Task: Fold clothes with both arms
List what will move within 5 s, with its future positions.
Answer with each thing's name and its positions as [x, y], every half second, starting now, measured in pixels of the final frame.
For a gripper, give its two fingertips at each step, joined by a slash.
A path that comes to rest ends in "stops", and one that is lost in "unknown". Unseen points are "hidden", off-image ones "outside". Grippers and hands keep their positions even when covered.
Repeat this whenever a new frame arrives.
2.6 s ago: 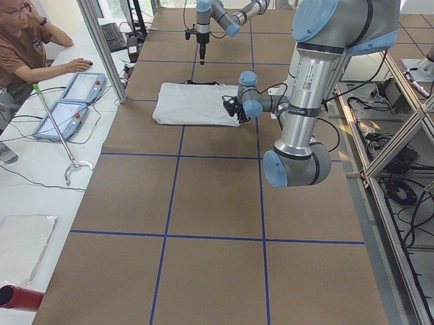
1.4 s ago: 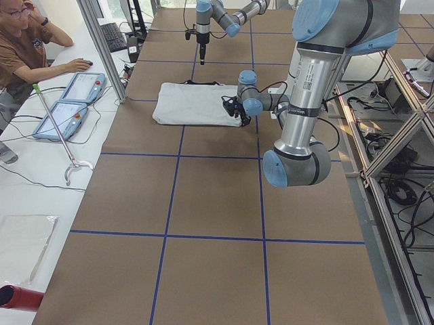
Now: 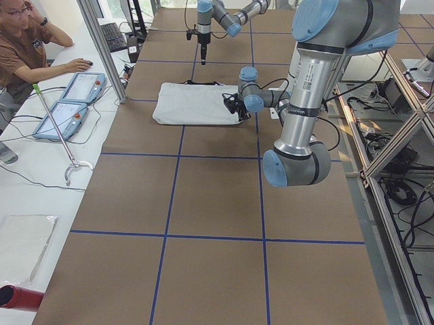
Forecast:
white folded shirt: [198, 104] [199, 104] [199, 104] [199, 104] [199, 104] [199, 104] [199, 104] [200, 105] [204, 105] [213, 105] [221, 104]
robot's left gripper: [240, 120]/[240, 120] [243, 116]/[242, 116] [243, 116]/[242, 115] [243, 116]/[242, 115] [243, 116]/[242, 115] [243, 116]/[242, 115] [243, 116]/[242, 115] [243, 116]/[242, 115] [243, 116]/[242, 116] [244, 112]/[244, 111] [260, 103]/[259, 102]
robot's right gripper: [204, 65]/[205, 59] [215, 69]/[218, 64] [228, 79]/[234, 74] [237, 87]/[244, 81] [239, 92]/[245, 85] [238, 95]/[244, 88] [238, 96]/[244, 88] [239, 95]/[243, 91] [239, 93]/[240, 92] [241, 88]/[241, 88] [248, 80]/[248, 80]

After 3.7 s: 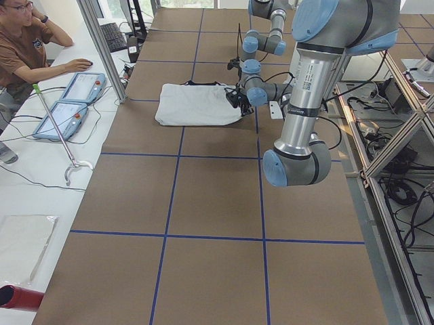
white folded shirt: [200, 105] [208, 105] [216, 104] [224, 104] [227, 104] [229, 104] [228, 104] [225, 105] [222, 106] stops
robot's left gripper: [243, 116]/[242, 115] [243, 115]/[242, 115] [249, 108]/[249, 108] [269, 97]/[268, 97] [278, 92]/[278, 92] [265, 91]/[265, 91] [251, 90]/[250, 89] [244, 93]/[244, 92] [233, 97]/[233, 97] [223, 102]/[223, 101] [213, 106]/[213, 105]
robot's right gripper: [239, 94]/[241, 92] [240, 91]/[240, 91] [242, 85]/[243, 85] [255, 78]/[255, 78] [265, 69]/[266, 69] [257, 65]/[257, 65] [241, 65]/[241, 65] [228, 68]/[228, 68] [221, 76]/[221, 76] [215, 81]/[215, 81] [212, 82]/[212, 82]

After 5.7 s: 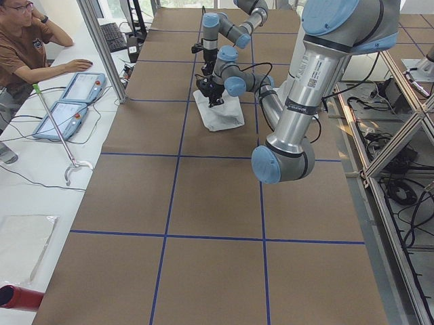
robot's left gripper: [211, 107]/[210, 106] [209, 110]/[203, 100] [204, 116]/[198, 102] [202, 119]/[197, 105] [199, 119]/[194, 104] [194, 121]/[190, 106] [191, 124]/[187, 109] [191, 125]/[187, 110] [182, 137]/[183, 121] [170, 159]/[178, 142] [176, 200]/[187, 181]
robot's right gripper: [209, 82]/[211, 81] [203, 81]/[211, 76] [208, 85]/[216, 80] [214, 98]/[217, 89] [213, 106]/[214, 96] [210, 110]/[211, 100] [195, 108]/[195, 98] [185, 103]/[185, 93] [178, 78]/[178, 69] [187, 37]/[185, 30] [201, 17]/[198, 11]

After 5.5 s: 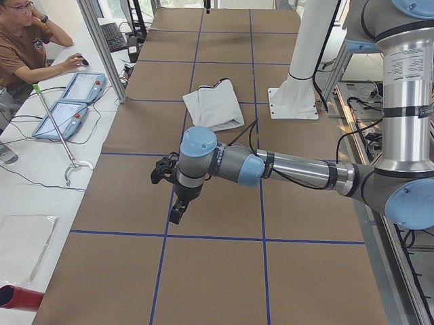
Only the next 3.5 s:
robot's left gripper: [176, 222]/[188, 201] [187, 238]/[196, 215] [187, 239]/[196, 216] [187, 238]/[196, 215] [189, 238]/[194, 214] stops
robot's right gripper: [209, 14]/[206, 8] [210, 11]/[209, 6] [214, 4]/[215, 1] [216, 1]/outside stops

